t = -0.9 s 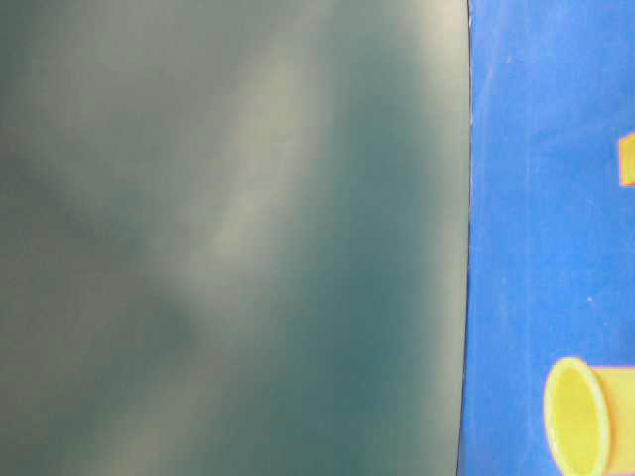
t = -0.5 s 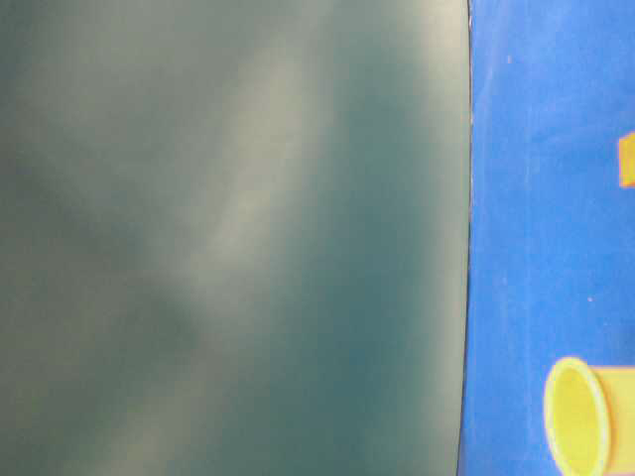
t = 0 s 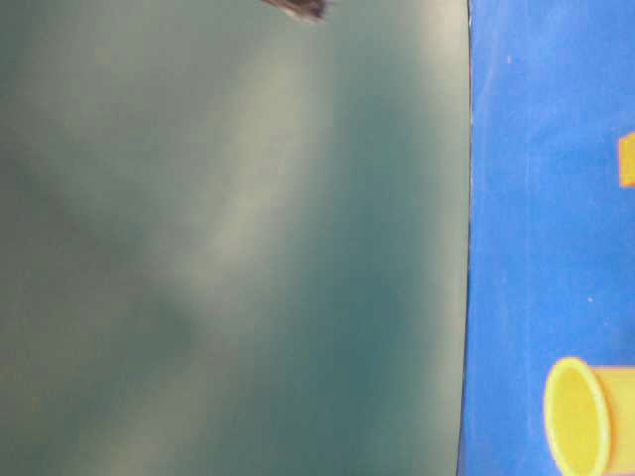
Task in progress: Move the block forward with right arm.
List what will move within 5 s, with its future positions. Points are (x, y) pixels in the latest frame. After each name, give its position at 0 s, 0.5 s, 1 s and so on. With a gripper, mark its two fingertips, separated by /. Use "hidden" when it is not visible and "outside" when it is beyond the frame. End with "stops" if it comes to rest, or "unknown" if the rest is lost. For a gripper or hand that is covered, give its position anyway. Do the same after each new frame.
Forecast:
orange block: (632, 160) (632, 160) (632, 160) (632, 160) (632, 162) (633, 171) (633, 174) (633, 160) (628, 105) (584, 86) (511, 70)
robot's right gripper: (342, 36)/(348, 43) (417, 101)/(416, 106) (555, 132)/(519, 141) outside/(607, 186) outside/(603, 194) outside/(621, 198) outside/(632, 217) outside outside (612, 102)/(557, 135) (529, 89)/(489, 123)

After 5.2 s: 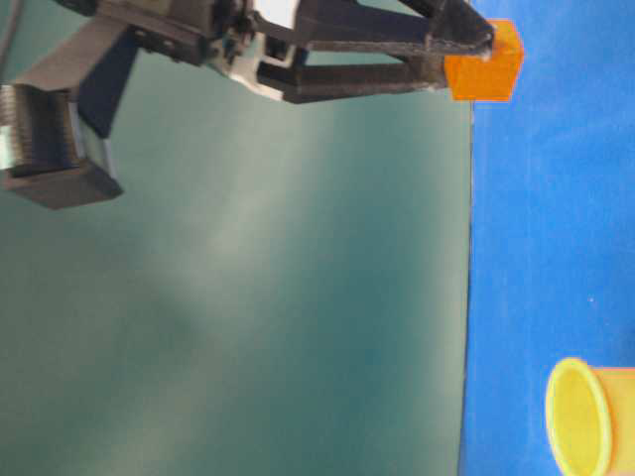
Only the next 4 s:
orange block: (483, 60) (468, 33) (452, 5) hidden hidden hidden hidden hidden hidden
robot's right gripper: (506, 79)/(470, 119) (477, 43)/(447, 108) outside/(400, 78) outside/(340, 41) outside/(309, 78) outside/(305, 56) outside/(311, 50) outside/(282, 56) outside/(246, 64)

